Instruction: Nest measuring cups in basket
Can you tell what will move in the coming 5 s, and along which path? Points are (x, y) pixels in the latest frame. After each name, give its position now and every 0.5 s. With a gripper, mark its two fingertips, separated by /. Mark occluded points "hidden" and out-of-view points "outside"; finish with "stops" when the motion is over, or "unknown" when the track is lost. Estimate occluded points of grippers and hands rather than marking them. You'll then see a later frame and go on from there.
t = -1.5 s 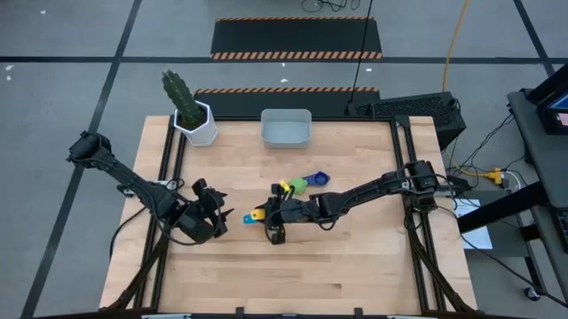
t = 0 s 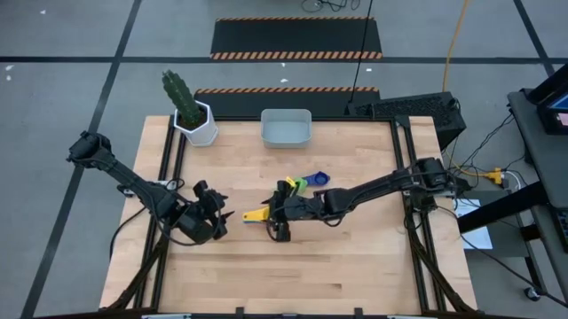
green measuring cup: (291, 187) (291, 187) (291, 187) (291, 187) (287, 187) (280, 187) (279, 188) (279, 190) (280, 190) (283, 191) (287, 191)
robot's left gripper: (228, 198)/(234, 212) (233, 201)/(238, 216) (236, 202)/(241, 217) (238, 201)/(243, 216) (241, 197)/(246, 211) stops
robot's right gripper: (261, 219)/(262, 204) (283, 201)/(284, 185) (289, 188)/(289, 173) (294, 193)/(294, 177) (294, 193)/(294, 177) (286, 192)/(287, 173) (277, 194)/(277, 177) (278, 196)/(278, 179) (282, 196)/(282, 182) (281, 190)/(281, 177) (287, 193)/(288, 178)

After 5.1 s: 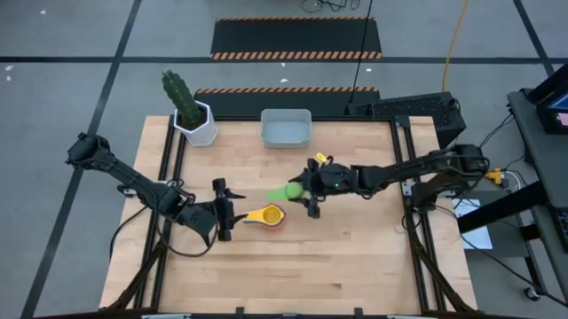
green measuring cup: (288, 191) (288, 210) (289, 229) (289, 229) (289, 229) (283, 231) (278, 234) (278, 237) (278, 238) (277, 236) (271, 220)
robot's left gripper: (246, 197)/(248, 214) (266, 219)/(262, 232) (273, 228)/(270, 240) (273, 234)/(273, 237) (274, 236)/(274, 236) (271, 238)/(270, 238) (263, 246)/(263, 246) (262, 247)/(262, 247) (262, 249)/(262, 251) (255, 236)/(256, 251) (233, 221)/(237, 240)
robot's right gripper: (288, 198)/(289, 183) (291, 227)/(289, 212) (292, 234)/(290, 220) (292, 234)/(290, 220) (292, 234)/(290, 219) (288, 231)/(284, 210) (295, 233)/(294, 213) (296, 240)/(294, 226) (295, 236)/(294, 236) (295, 236)/(295, 235) (289, 218)/(289, 218)

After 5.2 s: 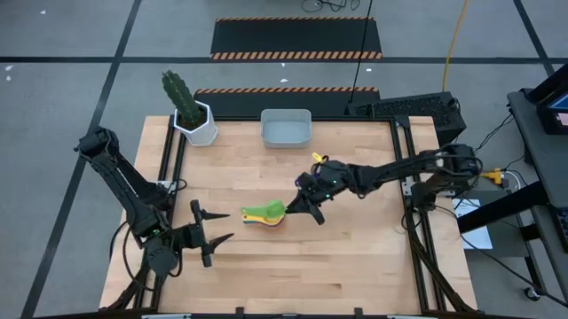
robot's left gripper: (230, 217)/(234, 235) (231, 213)/(235, 230) (231, 214)/(234, 231) (231, 214)/(234, 231) (232, 211)/(236, 229) (255, 243)/(255, 260) (262, 240)/(263, 247) (247, 226)/(248, 230) (239, 219)/(242, 228) (249, 208)/(253, 228) (249, 211)/(252, 227)
robot's right gripper: (285, 213)/(285, 213) (280, 219)/(280, 219) (280, 216)/(280, 216) (280, 214)/(280, 212) (279, 209)/(279, 205) (282, 191)/(284, 184) (287, 189)/(289, 180) (289, 192)/(290, 183) (289, 192)/(290, 183) (289, 197)/(290, 187) (289, 200)/(290, 190)

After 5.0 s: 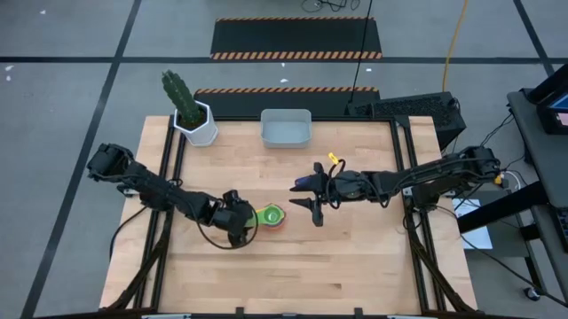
dark blue measuring cup: (315, 180) (315, 180) (315, 180) (315, 180) (315, 180) (315, 180) (314, 180) (313, 181) (293, 188) (277, 204) (266, 212)
robot's left gripper: (249, 211)/(252, 227) (249, 217)/(251, 227) (249, 217)/(251, 229) (253, 215)/(255, 229) (250, 217)/(251, 232) (241, 218)/(243, 232) (241, 218)/(243, 233) (241, 218)/(243, 233) (231, 214)/(233, 228) (219, 207)/(223, 221) (220, 205)/(224, 220)
robot's right gripper: (289, 200)/(290, 190) (290, 200)/(291, 191) (291, 201)/(292, 191) (302, 193)/(304, 184) (318, 188)/(321, 180) (319, 189)/(322, 181) (317, 188)/(319, 181) (317, 187)/(317, 186) (298, 193)/(298, 193) (284, 209)/(284, 209) (270, 220)/(270, 219)

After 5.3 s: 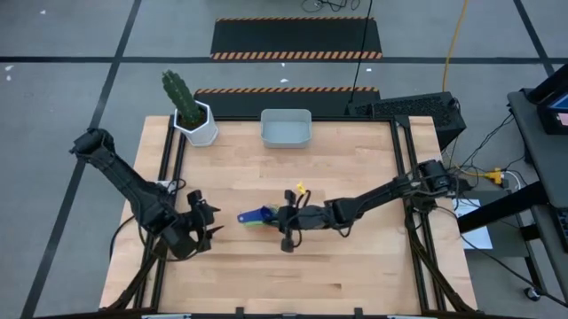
dark blue measuring cup: (258, 215) (260, 216) (262, 215) (264, 218) (264, 218) (265, 218) (264, 216) (270, 219) stops
robot's left gripper: (221, 211)/(224, 226) (221, 211)/(224, 226) (221, 211)/(224, 226) (223, 209)/(227, 225) (243, 212)/(247, 228) (251, 214)/(258, 237) (253, 209)/(260, 229) (255, 210)/(259, 231) (260, 206)/(260, 228) (262, 199)/(260, 219) (263, 204)/(259, 220)
robot's right gripper: (265, 220)/(265, 220) (265, 222)/(265, 221) (268, 221)/(268, 220) (268, 222)/(269, 218) (270, 221)/(270, 216) (294, 212)/(295, 207) (305, 202)/(306, 197) (305, 203)/(306, 197) (304, 204)/(305, 199) (302, 198)/(302, 193) (299, 194)/(300, 189)

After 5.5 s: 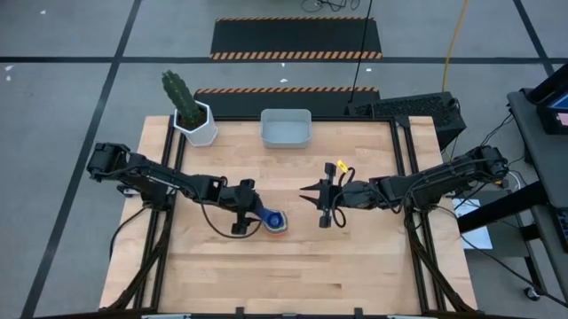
robot's left gripper: (261, 205)/(259, 220) (259, 211)/(257, 227) (262, 210)/(261, 226) (261, 211)/(260, 226) (263, 210)/(263, 226) (264, 211)/(265, 226) (264, 212)/(263, 223) (264, 215)/(264, 223) stops

